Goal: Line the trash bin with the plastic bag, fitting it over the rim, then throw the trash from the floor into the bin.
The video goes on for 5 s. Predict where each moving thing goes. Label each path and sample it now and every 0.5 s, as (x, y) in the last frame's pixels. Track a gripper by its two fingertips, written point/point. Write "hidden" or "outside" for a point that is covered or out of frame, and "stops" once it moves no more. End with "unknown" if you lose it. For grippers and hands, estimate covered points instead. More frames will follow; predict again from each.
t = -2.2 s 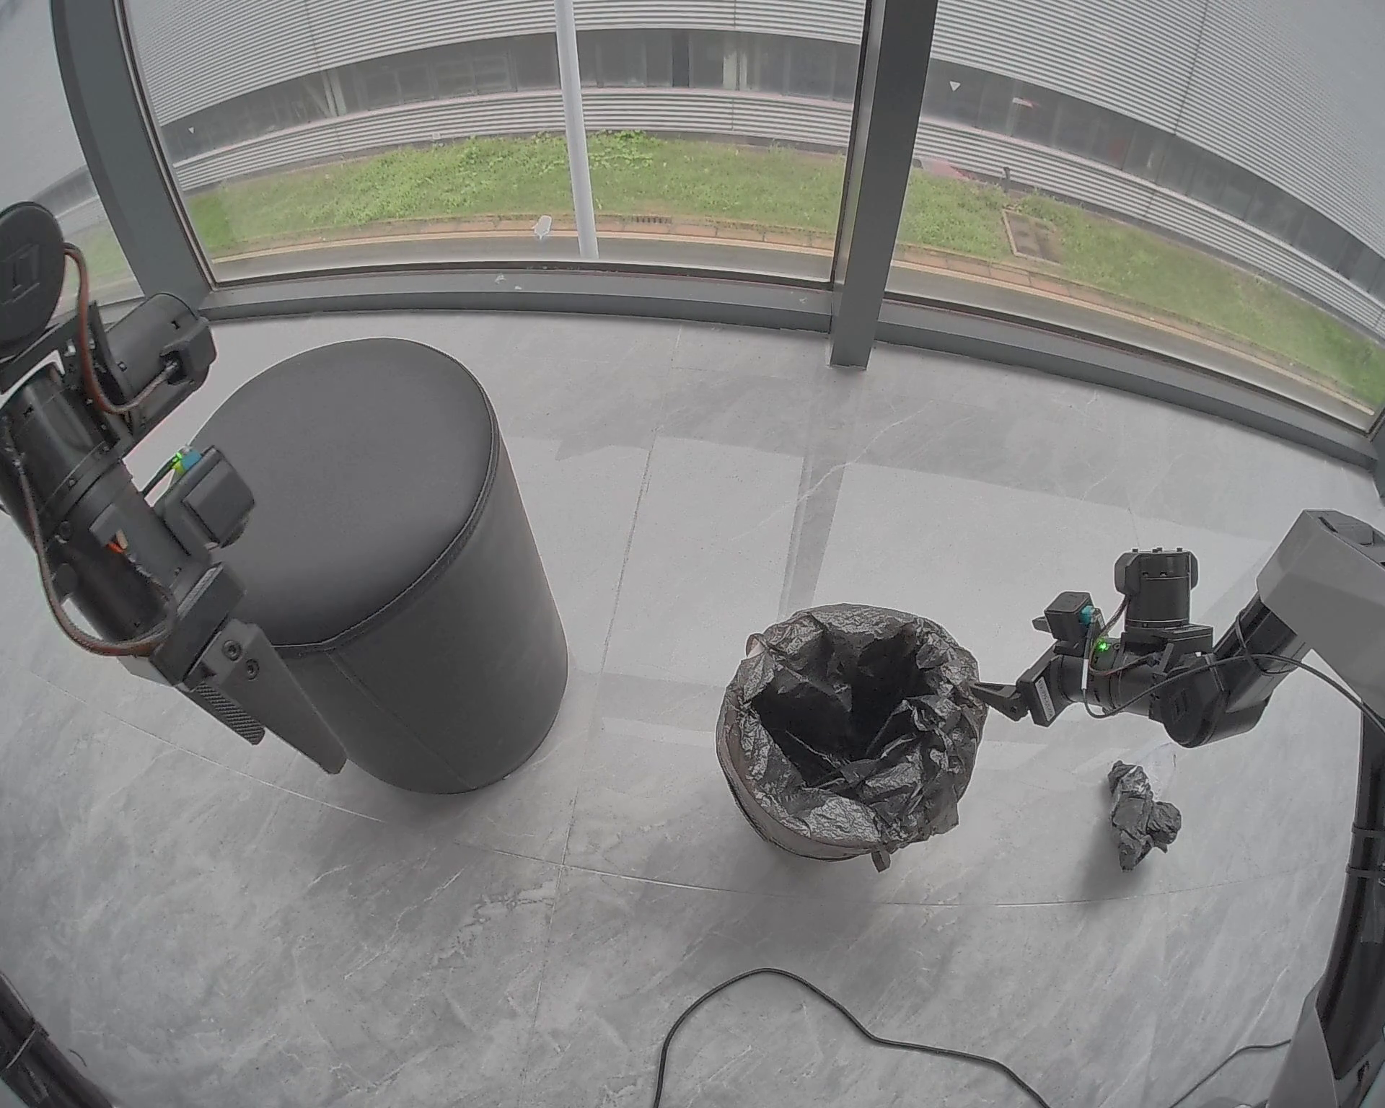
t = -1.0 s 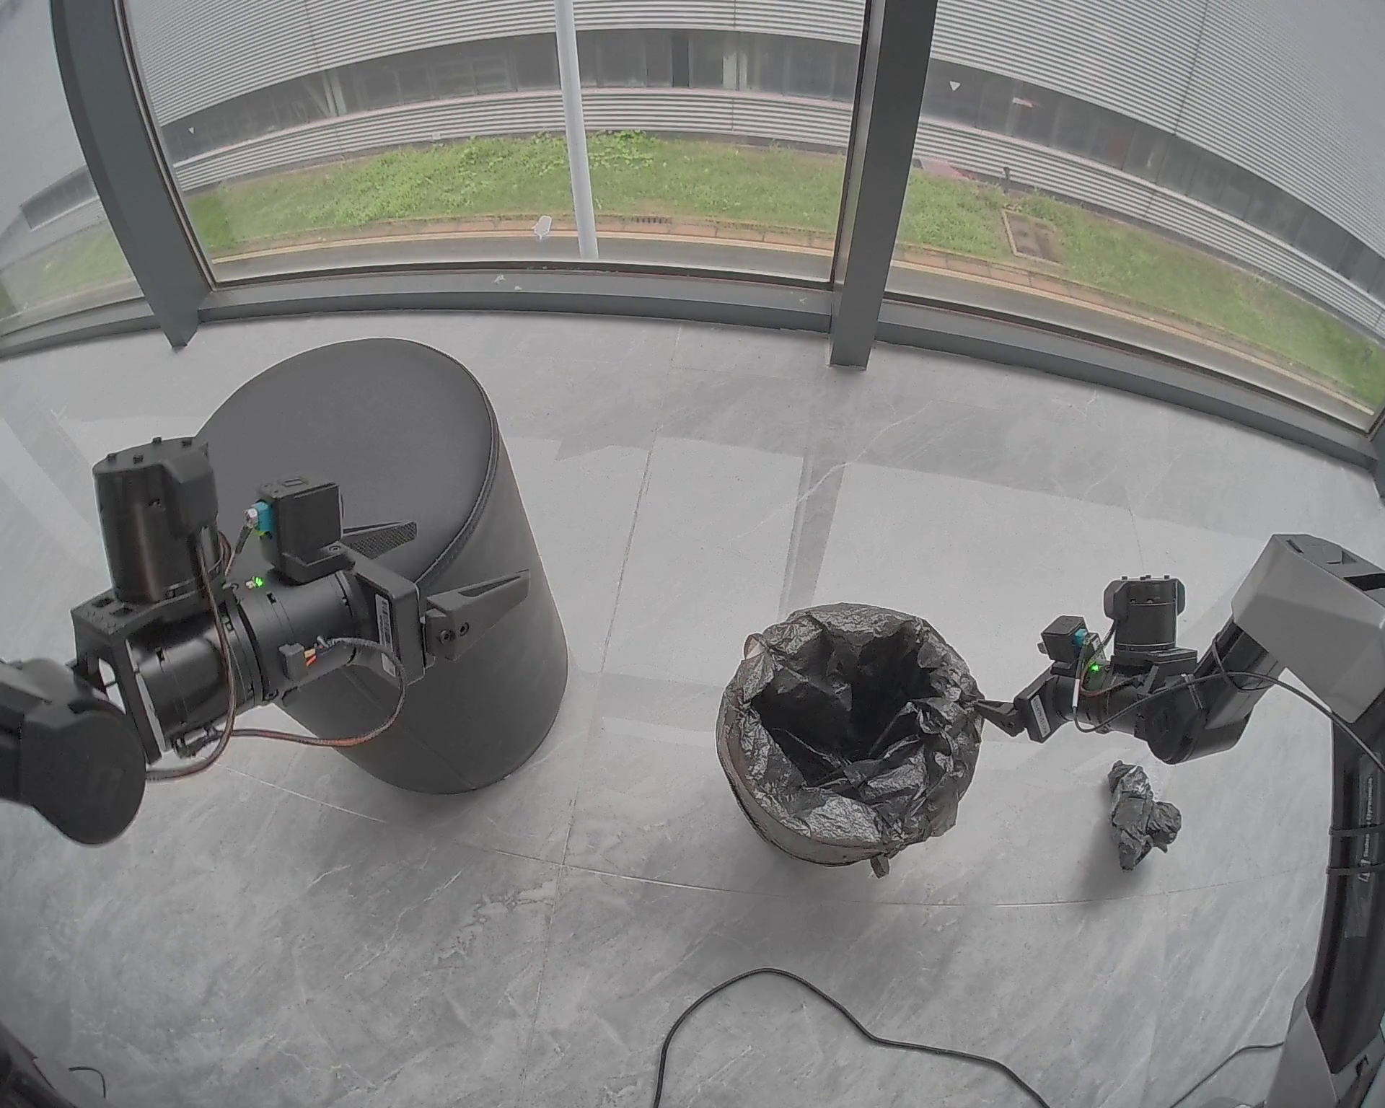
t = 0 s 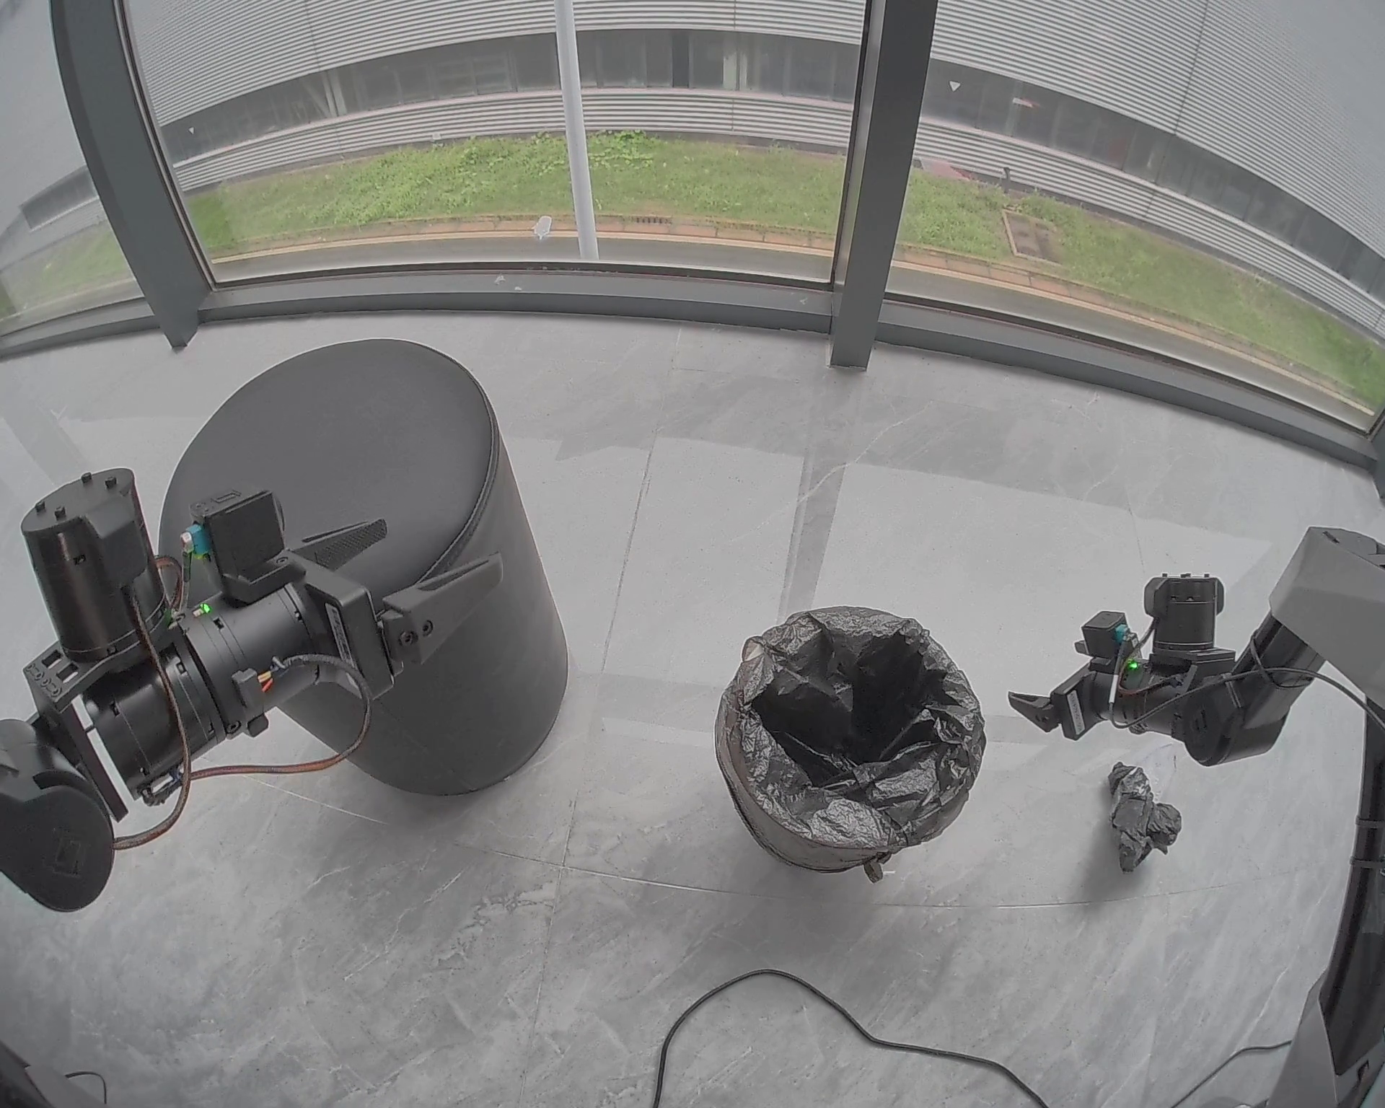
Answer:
small round trash bin: (846, 742) (855, 809) (817, 825) (770, 836) stops
black plastic bin liner: (853, 734) (859, 803) (822, 819) (774, 832) stops
crumpled black and white trash: (1140, 814) (1149, 863) (1126, 880) (1101, 897) (1101, 900) (1101, 900) (1099, 910) (1096, 922) (1096, 929) (1099, 935) (1105, 940)
robot's left gripper: (388, 527)/(496, 563) (411, 575)/(519, 631) (472, 609)/(585, 690) (485, 634)/(599, 724) (484, 661)/(597, 751) (494, 682)/(605, 770) (500, 712)/(609, 800) (499, 733)/(606, 819) stops
robot's right gripper: (1020, 691)/(1083, 644) (1098, 718)/(1159, 675) (1098, 734)/(1160, 691) (1096, 750)/(1156, 708) (1113, 725)/(1168, 688) (1125, 765)/(1172, 728) (1116, 805)/(1153, 766) (1089, 879)/(1122, 842) (1074, 912)/(1107, 875) (1086, 910)/(1107, 879) (1099, 888)/(1100, 886)

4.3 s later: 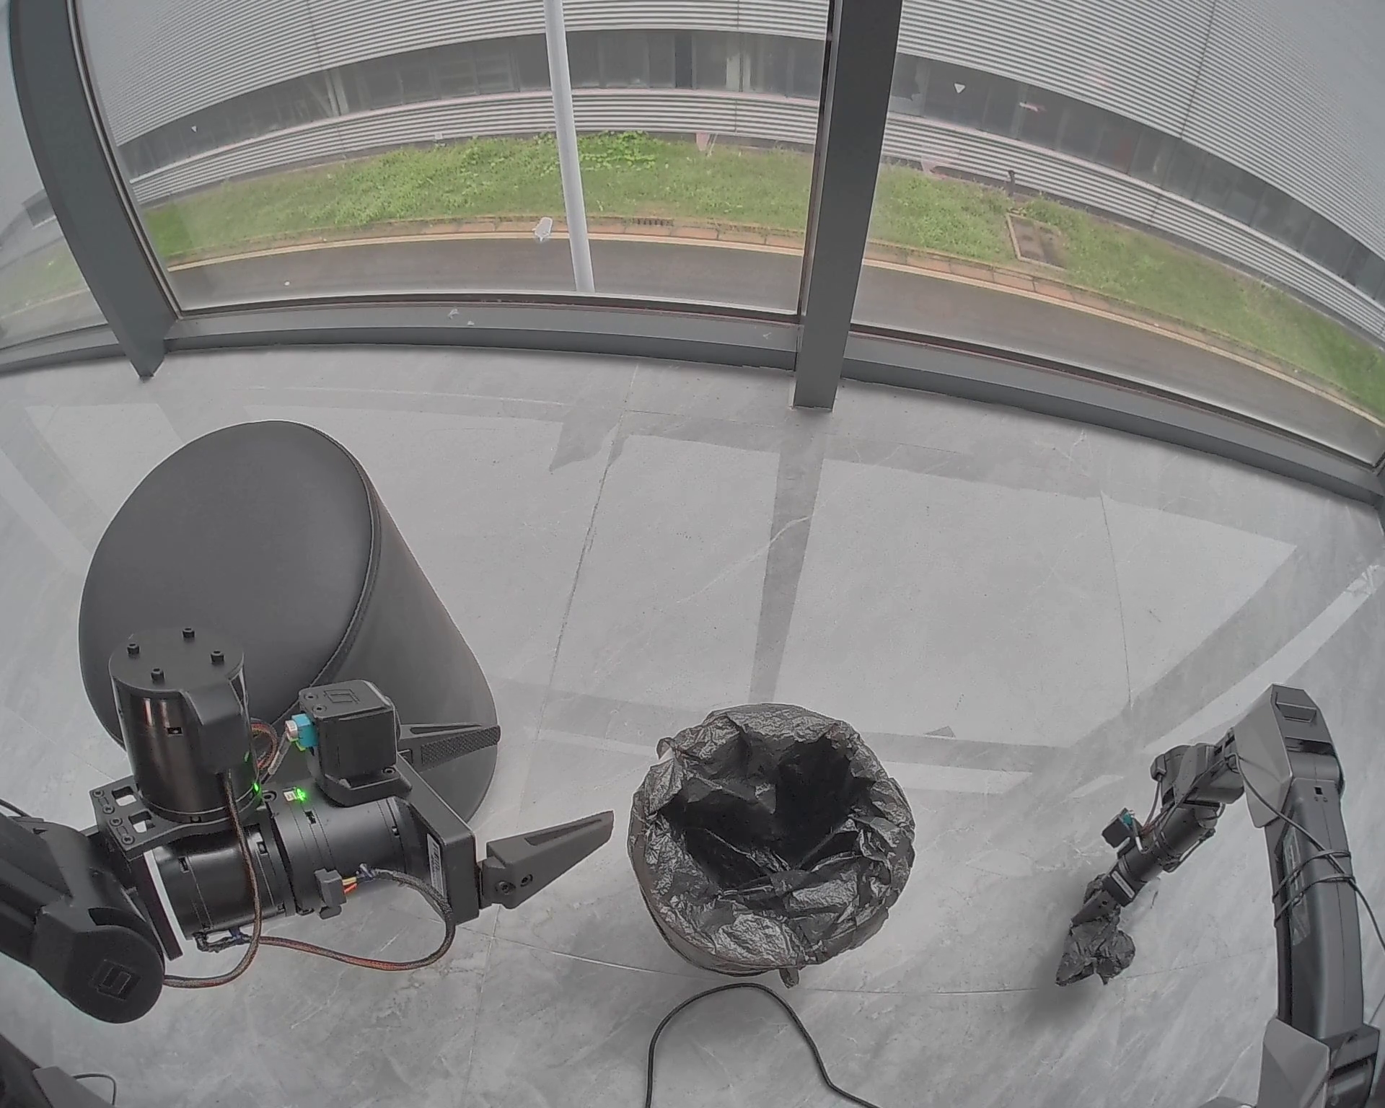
crumpled black and white trash: (1097, 933) (1103, 938) (1108, 944) (1115, 899) (1098, 794) (1022, 698) (1012, 705) (1001, 711) (996, 705) (1012, 650) (1028, 595)
robot's left gripper: (501, 734)/(607, 820) (499, 733)/(606, 818) (502, 725)/(609, 812) (494, 719)/(602, 808) (490, 714)/(598, 806) (490, 712)/(599, 805) (492, 713)/(601, 809) (466, 727)/(572, 823) (434, 746)/(538, 841) (419, 742)/(524, 836) (417, 745)/(521, 840)
robot's right gripper: (1080, 915)/(1111, 876) (1099, 887)/(1100, 885) (1097, 897)/(1099, 896) (1112, 834)/(1113, 832) (1124, 732)/(1125, 731) (1128, 612)/(1129, 611) (1067, 639)/(1105, 608) (1013, 690)/(1057, 646) (971, 754)/(1013, 704) (967, 770)/(999, 731) (1011, 645)/(1014, 642)

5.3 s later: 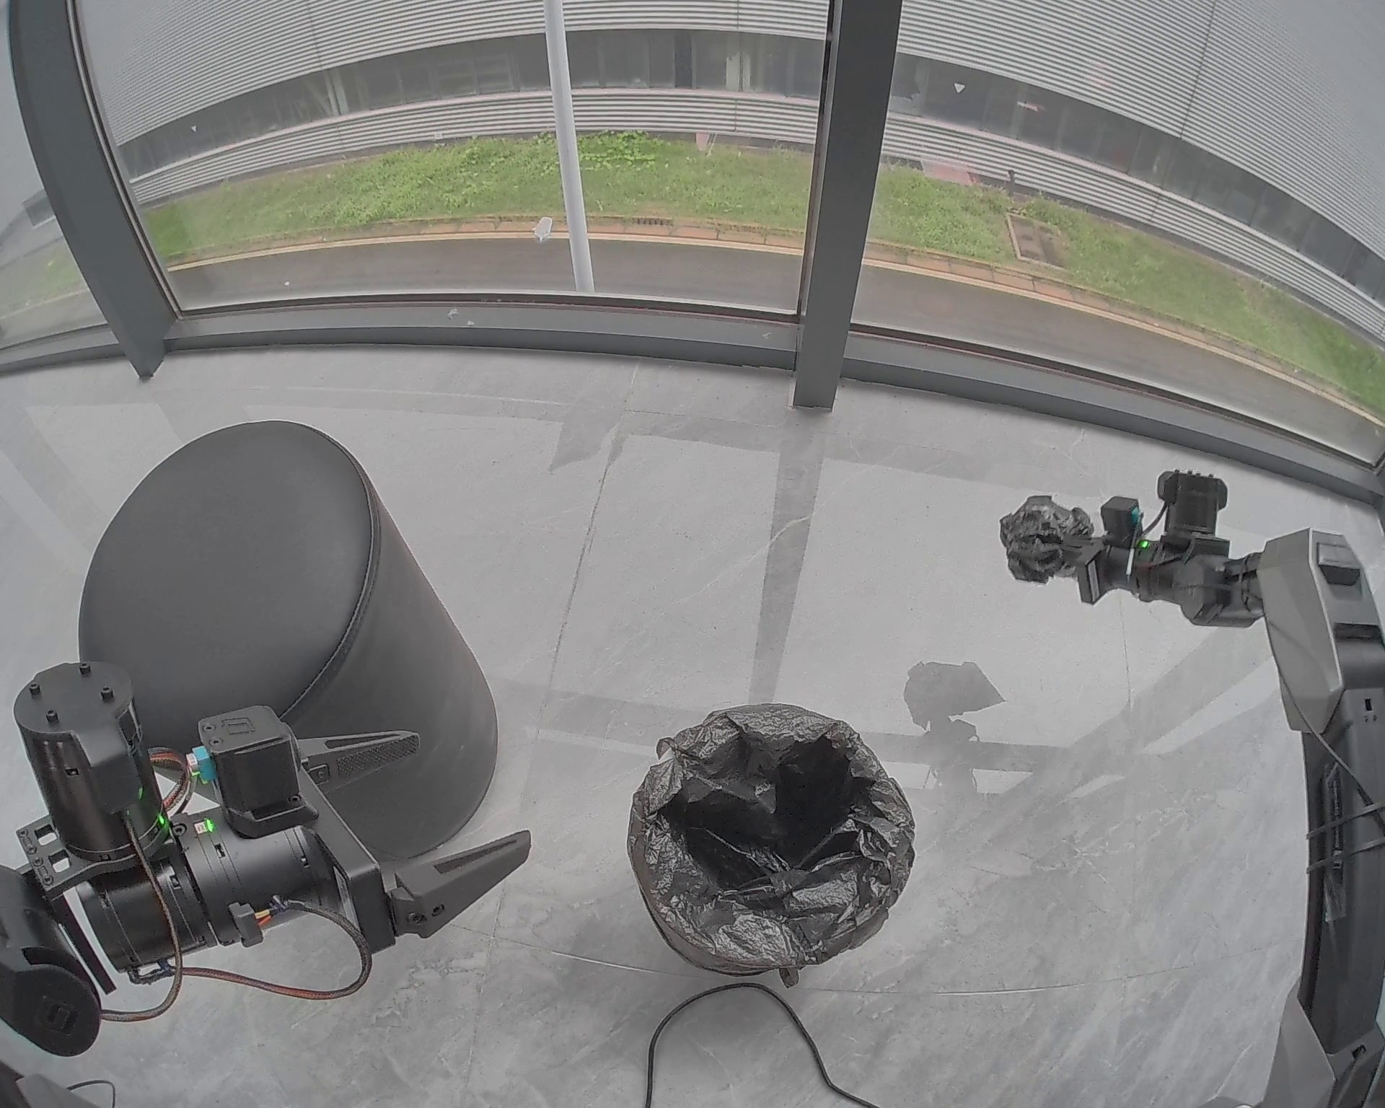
crumpled black and white trash: (1047, 541) (961, 571) (866, 712) (814, 794) (794, 807) (766, 807) stops
robot's left gripper: (419, 743)/(523, 839) (431, 722)/(537, 815) (489, 605)/(599, 676) (503, 592)/(613, 658) (491, 580)/(601, 645) (491, 583)/(601, 648) (491, 590)/(601, 655) (484, 609)/(593, 675) (475, 612)/(584, 680) (350, 619)/(455, 688) (196, 643)/(291, 703)
robot's right gripper: (1058, 542)/(1061, 540) (967, 552)/(971, 551) (872, 690)/(876, 687) (806, 777)/(810, 773) (784, 791)/(789, 786) (743, 810)/(799, 746) (743, 814)/(799, 750) (711, 832)/(764, 770) (734, 783)/(793, 718) (1044, 646)/(1106, 590) (1341, 508)/(1372, 460)

